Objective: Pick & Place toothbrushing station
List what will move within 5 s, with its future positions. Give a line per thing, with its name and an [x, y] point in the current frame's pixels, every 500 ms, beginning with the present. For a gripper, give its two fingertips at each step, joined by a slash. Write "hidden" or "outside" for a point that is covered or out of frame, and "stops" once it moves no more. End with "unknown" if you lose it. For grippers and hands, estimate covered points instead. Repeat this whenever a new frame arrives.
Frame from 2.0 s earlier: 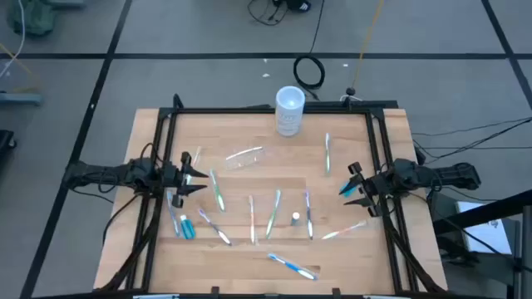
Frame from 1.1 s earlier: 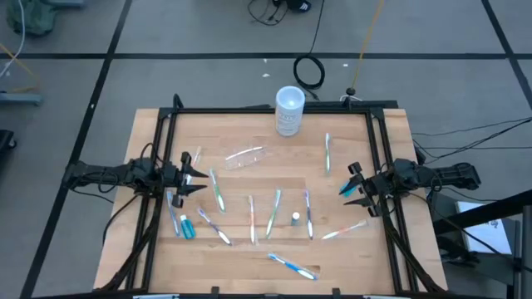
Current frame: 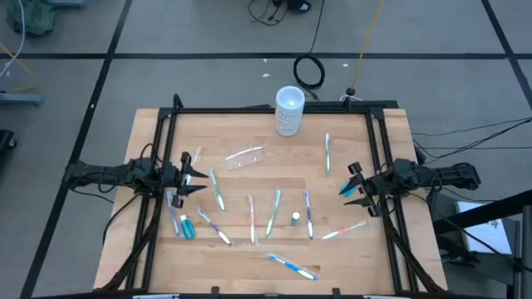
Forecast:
robot's left gripper: [209, 178]/[207, 187] [204, 156]/[204, 164] [188, 128]/[193, 134] [193, 128]/[199, 132] [190, 152]/[198, 153] [196, 156]/[204, 157] [195, 155]/[203, 156] [199, 156]/[200, 156] [203, 152]/[203, 152] [192, 155]/[199, 158] [193, 151]/[203, 154]
robot's right gripper: [343, 205]/[339, 197] [341, 192]/[340, 183] [363, 136]/[369, 129] [339, 132]/[345, 124] [339, 127]/[345, 120] [339, 127]/[343, 120] stops

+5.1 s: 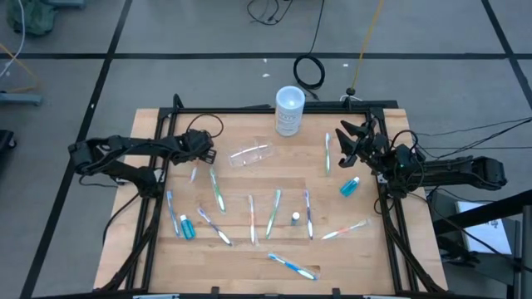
wrapped orange and white toothbrush: [197, 163] [197, 161] [218, 139] [234, 127] [234, 137] [230, 145] [231, 144] [233, 140] stops
robot's left gripper: [193, 150]/[201, 153] [200, 151]/[200, 152] [228, 126]/[228, 126] [236, 116]/[236, 117] [238, 132]/[239, 132] [233, 139]/[234, 139] [223, 132]/[231, 136] [226, 133]/[235, 140] [232, 163]/[237, 172] [241, 169]/[244, 179] [241, 168]/[244, 178]
robot's right gripper: [337, 128]/[341, 121] [337, 128]/[341, 121] [337, 128]/[341, 121] [337, 128]/[341, 121] [337, 128]/[341, 122] [336, 129]/[340, 122] [336, 129]/[340, 122] [336, 129]/[340, 122] [335, 129]/[339, 122] [335, 129]/[339, 123] [308, 173]/[305, 163]

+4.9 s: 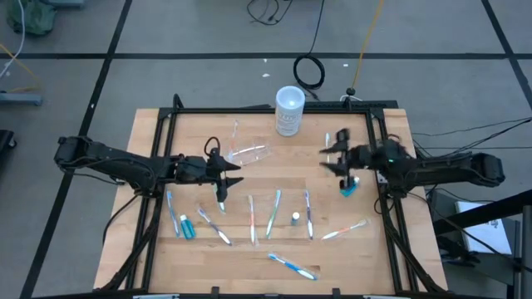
small white-capped teal bottle: [295, 218] [295, 218] [295, 218] [295, 219] [293, 217] [278, 198] [259, 163] [255, 159] [252, 156] stops
robot's left gripper: [241, 168]/[244, 178] [240, 168]/[243, 179] [240, 169]/[243, 179] [240, 169]/[243, 179] [240, 169]/[243, 179] [241, 168]/[243, 179] [236, 150]/[241, 161] [227, 146]/[234, 156] [227, 146]/[234, 157] [227, 147]/[233, 157] [229, 153]/[235, 163]
robot's right gripper: [318, 163]/[317, 153] [301, 214]/[294, 207] [293, 227]/[286, 217] [295, 229]/[287, 218] [293, 226]/[289, 221] [272, 193]/[271, 188] [248, 159]/[249, 153] [243, 144]/[245, 140] [245, 148]/[248, 142] [246, 149]/[249, 141] [280, 178]/[282, 170]

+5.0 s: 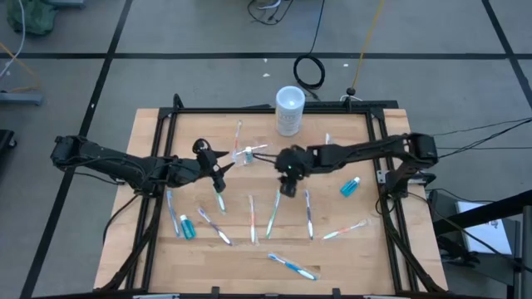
wrapped green and white toothbrush: [327, 154] [327, 154] [327, 154] [329, 153] [320, 157] [295, 152] [277, 138] [267, 134] [258, 129] stops
robot's right gripper: [280, 178]/[282, 170] [313, 158]/[320, 153] [321, 147]/[328, 143] [325, 147]/[330, 145] [315, 152]/[316, 152] [284, 149]/[284, 149] [265, 130]/[266, 129] [251, 127]/[251, 126] [253, 124]/[254, 124] stops

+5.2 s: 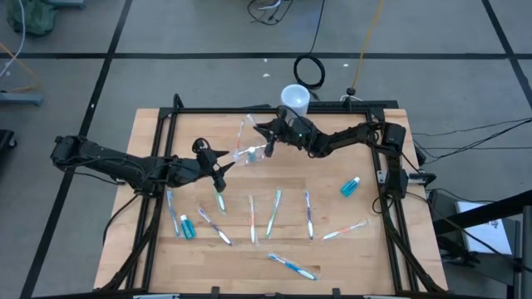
wrapped green and white toothbrush: [217, 191] [217, 191] [217, 191] [217, 191] [217, 191] [216, 189] [213, 180] [214, 158] [230, 132] [236, 138] [241, 143]
robot's left gripper: [229, 152]/[235, 162] [229, 152]/[235, 162] [229, 152]/[235, 162] [233, 161]/[237, 170] [204, 176]/[213, 178] [210, 177]/[218, 180] [212, 176]/[213, 176] [214, 137]/[215, 137] [232, 124]/[232, 124] [241, 136]/[242, 137] [236, 141]/[240, 144]
robot's right gripper: [254, 126]/[255, 125] [255, 125]/[258, 120] [253, 136]/[258, 126] [282, 153]/[285, 144] [292, 162]/[295, 152] [289, 159]/[291, 149] stops

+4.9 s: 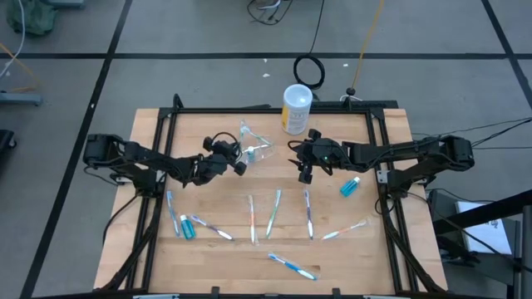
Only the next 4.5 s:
robot's right gripper: [289, 159]/[291, 149] [289, 159]/[292, 150] [329, 176]/[334, 168] [350, 192]/[357, 187] [350, 181]/[359, 179] [351, 178]/[360, 177] [337, 172]/[345, 170] [350, 173]/[357, 172] [352, 177]/[359, 176] [342, 172]/[346, 171]

